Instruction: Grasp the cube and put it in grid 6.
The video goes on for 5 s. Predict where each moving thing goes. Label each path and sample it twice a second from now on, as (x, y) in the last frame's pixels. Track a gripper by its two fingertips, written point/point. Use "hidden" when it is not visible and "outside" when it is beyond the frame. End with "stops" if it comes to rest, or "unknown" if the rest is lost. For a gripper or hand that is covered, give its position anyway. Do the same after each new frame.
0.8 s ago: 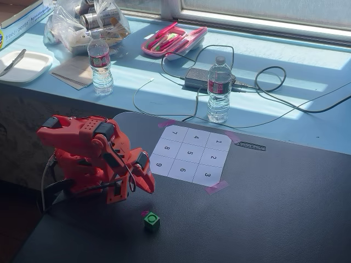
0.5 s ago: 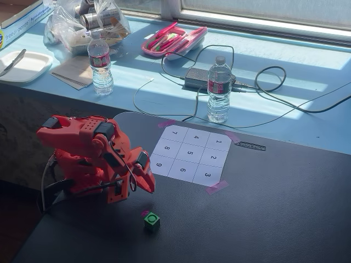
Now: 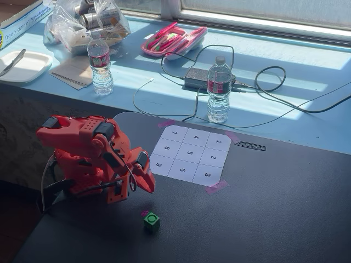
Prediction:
gripper: (150, 193)/(150, 193) (150, 193)/(150, 193) (150, 194)/(150, 193) (148, 195)/(150, 195) (149, 202)/(160, 205) (150, 212)/(164, 219) (143, 215)/(156, 225) (139, 221)/(152, 232) (140, 224)/(151, 234) (141, 224)/(145, 228) (157, 207)/(163, 210)

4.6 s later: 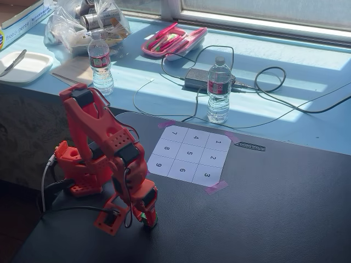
green cube: (150, 220) hidden hidden hidden hidden hidden hidden hidden (181, 169) stops
gripper: (141, 223)/(146, 227) (164, 198)/(170, 201) (182, 161)/(189, 162) (180, 157)/(187, 158) (178, 166)/(185, 167) (177, 169)/(183, 170) (174, 170)/(189, 172) (183, 157)/(205, 156) (169, 172)/(169, 172) (158, 198)/(159, 198) (151, 197)/(151, 197)

